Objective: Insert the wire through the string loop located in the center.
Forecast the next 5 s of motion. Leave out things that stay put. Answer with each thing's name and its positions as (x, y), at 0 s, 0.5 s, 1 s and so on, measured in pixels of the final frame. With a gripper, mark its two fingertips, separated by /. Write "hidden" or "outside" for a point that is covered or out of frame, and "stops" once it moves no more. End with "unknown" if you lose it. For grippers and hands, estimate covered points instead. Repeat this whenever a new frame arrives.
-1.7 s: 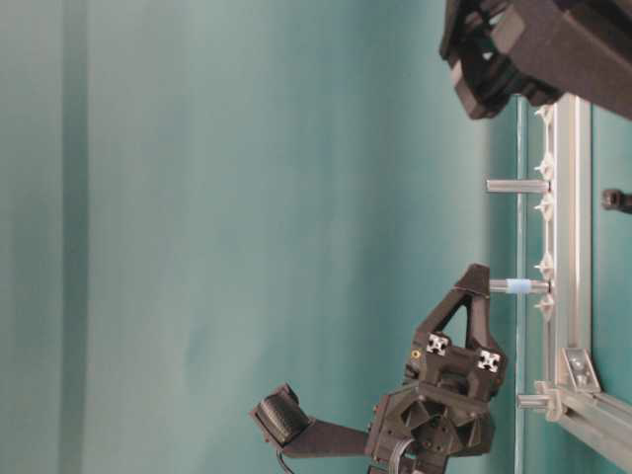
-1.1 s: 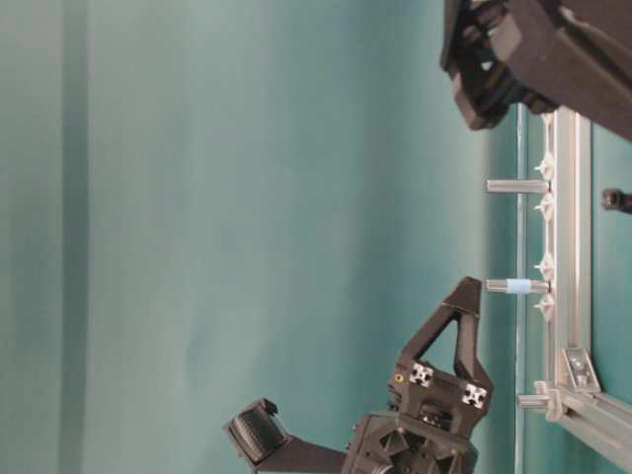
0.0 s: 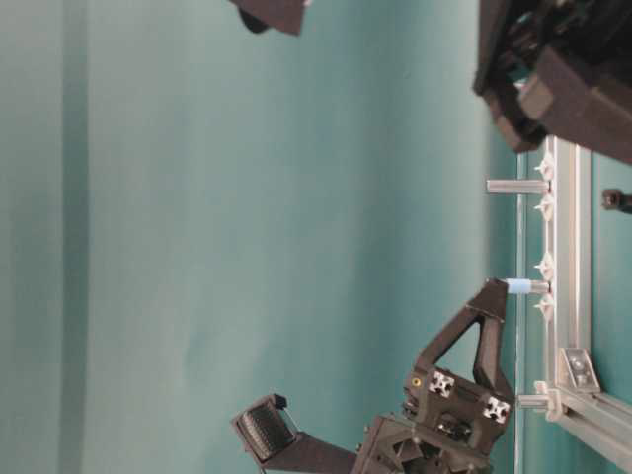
left gripper: (501, 280)/(499, 280) (508, 286)/(506, 286) (515, 291)/(513, 291) (519, 294)/(517, 294) (519, 294)/(517, 294) (519, 294)/(517, 294) (519, 294)/(517, 294) (516, 302)/(514, 302) (508, 316)/(506, 316) (506, 321)/(504, 321) (508, 322)/(506, 322)

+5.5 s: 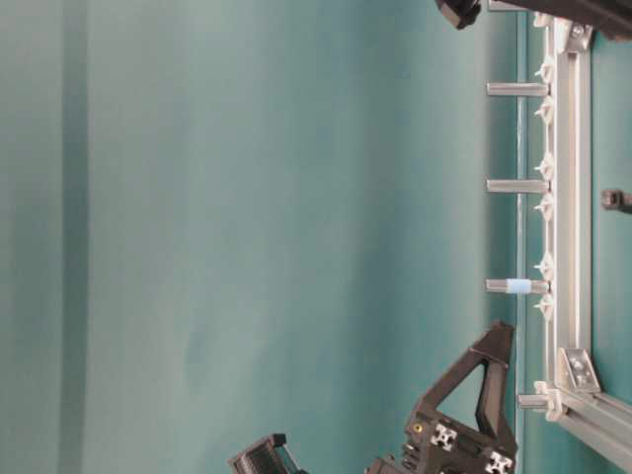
left gripper: (508, 323)/(506, 323) (526, 333)/(524, 332) (514, 395)/(511, 394) (501, 458)/(498, 457) (499, 471)/(496, 470) (499, 471)/(496, 470) (498, 468)/(492, 464) (496, 465)/(488, 456) (495, 461)/(484, 448) outside outside

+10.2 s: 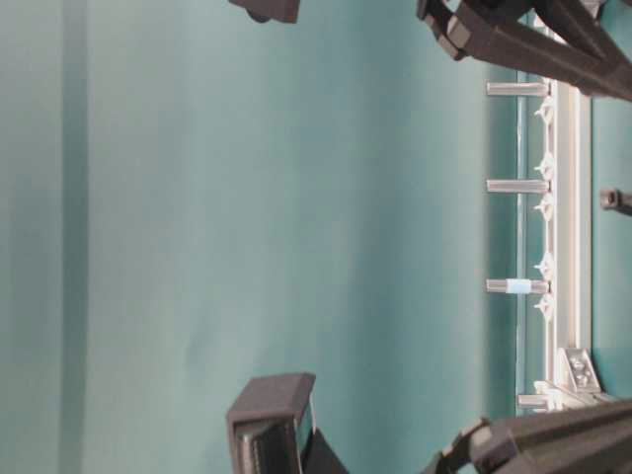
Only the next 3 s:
black zip tie loop: (615, 200) (621, 210) (624, 214) (625, 211) (624, 207) (621, 205) (619, 203)

